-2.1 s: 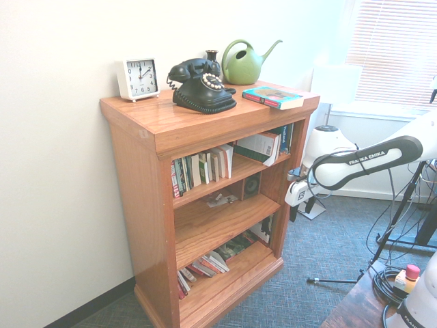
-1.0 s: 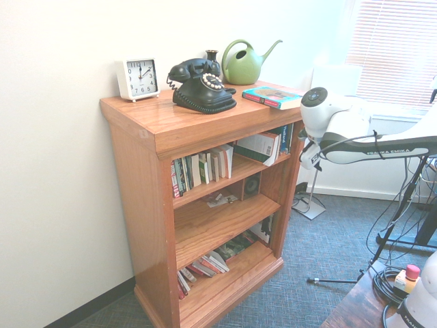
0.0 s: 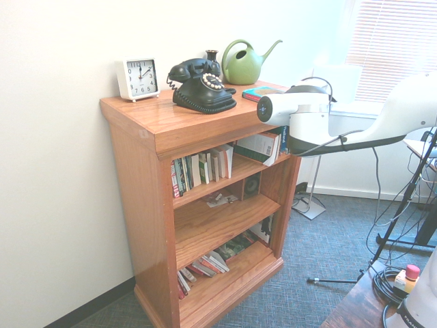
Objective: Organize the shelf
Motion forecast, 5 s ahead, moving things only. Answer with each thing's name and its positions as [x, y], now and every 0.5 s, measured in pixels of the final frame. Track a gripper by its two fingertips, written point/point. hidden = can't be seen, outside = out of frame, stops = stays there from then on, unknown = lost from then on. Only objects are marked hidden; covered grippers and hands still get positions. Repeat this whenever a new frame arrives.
turquoise and red book: [272, 97] [272, 97] hidden [272, 97] [272, 97] [272, 97] [273, 97] [273, 95] [273, 92] [289, 90] [304, 94]
robot gripper: [305, 123]/[309, 102] [298, 117]/[300, 96] [291, 113]/[293, 92] [287, 112]/[289, 91] [283, 111]/[285, 90] [281, 109]/[283, 88] [282, 105]/[283, 96] [283, 102]/[284, 94] [283, 100]/[285, 92] [297, 97]/[299, 90] [310, 99]/[314, 93]

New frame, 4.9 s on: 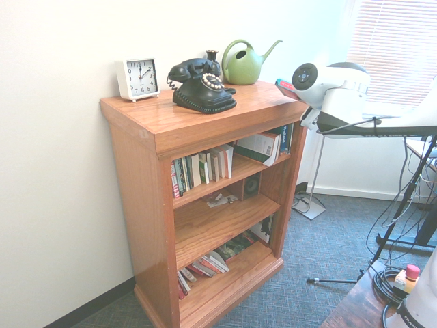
turquoise and red book: [300, 91] [313, 107] [311, 126] [300, 139] [291, 148] [286, 160] [277, 165] [270, 163] [259, 162] [255, 159] [253, 160]
robot gripper: [307, 96]/[311, 90] [318, 112]/[322, 106] [316, 130]/[321, 125] [305, 143]/[309, 138] [296, 154]/[300, 149] [290, 165]/[295, 160] [281, 167]/[287, 163] [274, 165]/[279, 161] [264, 163]/[270, 160] [261, 158]/[267, 155] [258, 158]/[264, 154]

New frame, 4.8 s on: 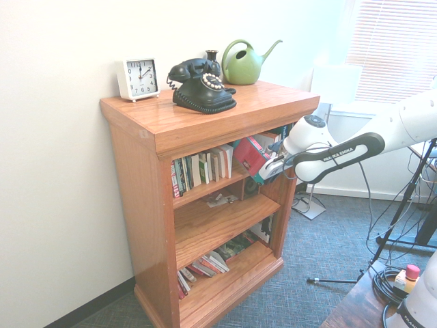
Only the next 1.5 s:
turquoise and red book: [255, 160] [251, 159] [245, 157] [239, 157]
robot gripper: [260, 158]/[266, 154] [255, 157]/[262, 154] [249, 155]/[256, 152] [240, 153]/[257, 146]

